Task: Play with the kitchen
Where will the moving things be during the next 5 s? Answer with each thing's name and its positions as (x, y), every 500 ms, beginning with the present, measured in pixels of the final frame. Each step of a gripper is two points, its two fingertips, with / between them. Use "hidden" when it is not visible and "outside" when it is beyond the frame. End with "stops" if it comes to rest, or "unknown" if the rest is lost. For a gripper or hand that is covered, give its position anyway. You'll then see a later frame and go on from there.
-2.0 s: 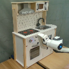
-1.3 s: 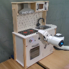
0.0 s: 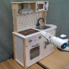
gripper: (40, 32)/(43, 36) (41, 32)/(44, 34) (41, 30)/(45, 32) (41, 30)/(45, 31) (41, 29)/(46, 29) (42, 25)/(47, 25) (44, 21)/(48, 21) (44, 18)/(49, 17) (45, 15)/(49, 15) (45, 13)/(49, 13) (44, 11)/(48, 11)

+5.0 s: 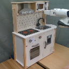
gripper: (44, 11)/(48, 11) (43, 10)/(47, 10) (42, 9)/(46, 9) (40, 10)/(44, 9) (39, 10)/(43, 9) (38, 9)/(42, 9) (37, 9)/(41, 8) (36, 8)/(40, 8) (38, 8)/(38, 8) (39, 9)/(39, 9) (39, 9)/(39, 9)

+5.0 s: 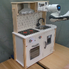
gripper: (39, 9)/(39, 9) (41, 9)/(41, 9) (41, 9)/(41, 9) (39, 10)/(43, 9) (38, 13)/(42, 12) (38, 17)/(41, 16) (38, 21)/(41, 20) (39, 26)/(43, 25) (41, 32)/(44, 30) (44, 37)/(47, 34) (46, 41)/(50, 38)

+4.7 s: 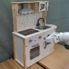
gripper: (44, 38)/(48, 36) (47, 42)/(50, 39) (49, 45)/(53, 42) (51, 46)/(55, 43) (53, 47)/(57, 44) (54, 48)/(58, 46) (52, 47)/(56, 45) (50, 47)/(53, 45) (47, 46)/(51, 44) (45, 43)/(49, 41) (45, 40)/(49, 38)

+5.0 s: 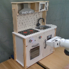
gripper: (45, 40)/(49, 38) (46, 35)/(50, 33) (47, 29)/(51, 28) (47, 24)/(51, 23) (47, 19)/(51, 18) (46, 15)/(50, 14) (45, 12)/(48, 11) (43, 9)/(47, 9) (43, 7)/(47, 7) (42, 8)/(46, 7) (42, 9)/(45, 9)

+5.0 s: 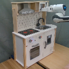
gripper: (42, 9)/(45, 9) (42, 9)/(46, 8) (40, 9)/(44, 8) (42, 9)/(42, 9) (42, 9)/(42, 9) (39, 9)/(43, 9) (39, 9)/(42, 9) (41, 9)/(41, 9) (42, 9)/(42, 9) (43, 9)/(43, 9) (42, 9)/(45, 9)

